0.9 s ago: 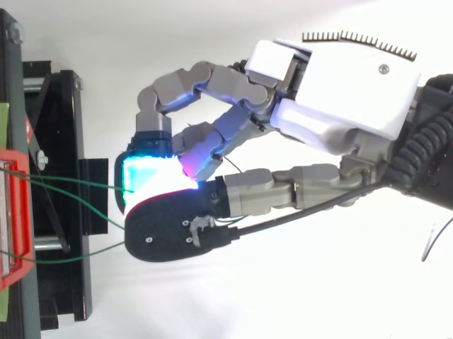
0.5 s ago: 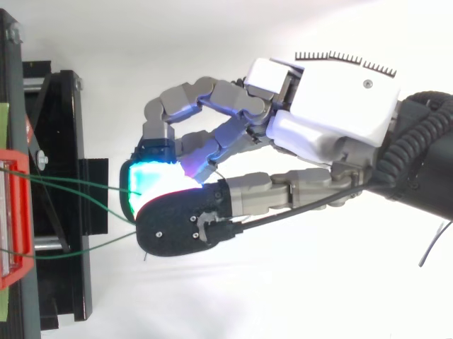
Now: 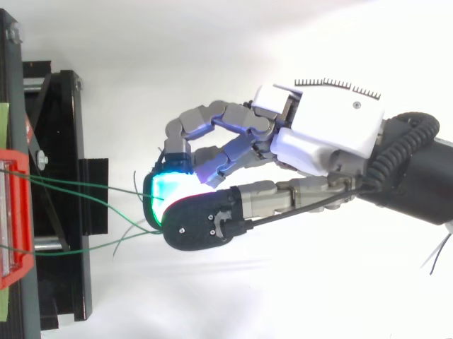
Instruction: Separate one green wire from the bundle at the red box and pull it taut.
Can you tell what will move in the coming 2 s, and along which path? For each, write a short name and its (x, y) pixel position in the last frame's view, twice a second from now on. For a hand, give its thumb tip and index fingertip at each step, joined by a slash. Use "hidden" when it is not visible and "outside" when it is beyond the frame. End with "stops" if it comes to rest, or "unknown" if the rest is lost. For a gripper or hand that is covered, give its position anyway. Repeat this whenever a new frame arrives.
green wire: (92, 185) (95, 196) (97, 198) stops
green wire: (92, 199) (96, 215) (97, 218) stops
robot hand: (165, 224)/(167, 223) (183, 234)/(182, 232) (189, 238)/(186, 234) stops

